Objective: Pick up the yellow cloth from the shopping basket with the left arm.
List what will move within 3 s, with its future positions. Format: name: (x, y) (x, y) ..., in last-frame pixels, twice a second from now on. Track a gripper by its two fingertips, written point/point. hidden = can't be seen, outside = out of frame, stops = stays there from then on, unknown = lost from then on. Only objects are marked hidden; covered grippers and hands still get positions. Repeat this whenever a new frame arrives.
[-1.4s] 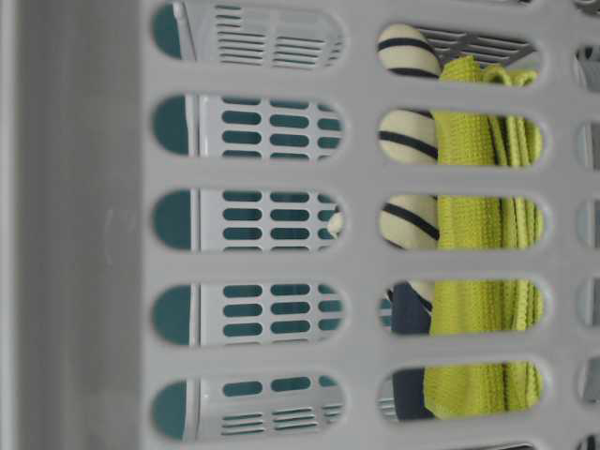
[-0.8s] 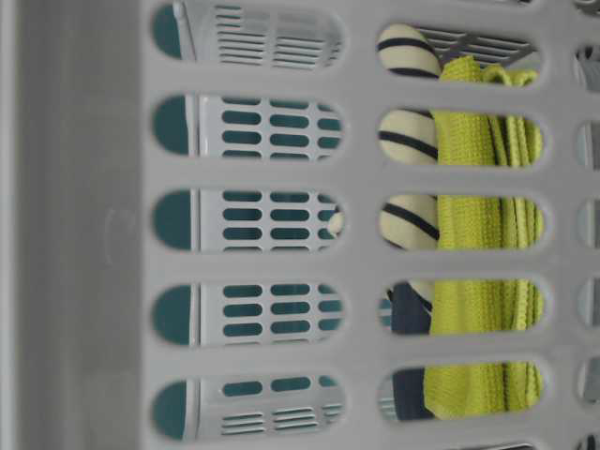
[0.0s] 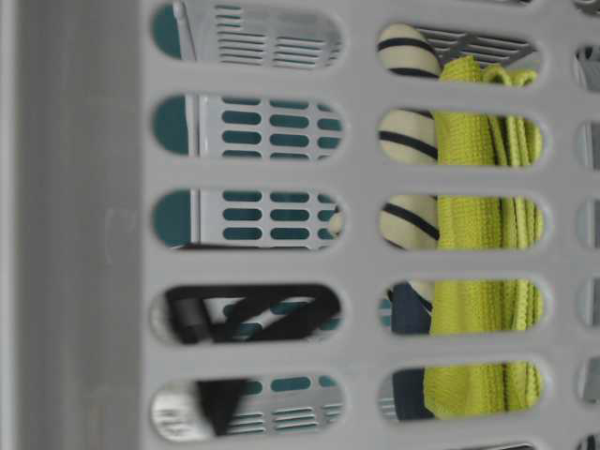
yellow cloth: (487, 239) (489, 227) (488, 232) (444, 275) hidden hidden hidden
black robot gripper: (373, 274)/(349, 267) (511, 235)/(470, 219) (509, 236)/(495, 232) (458, 265)/(451, 263) outside outside outside

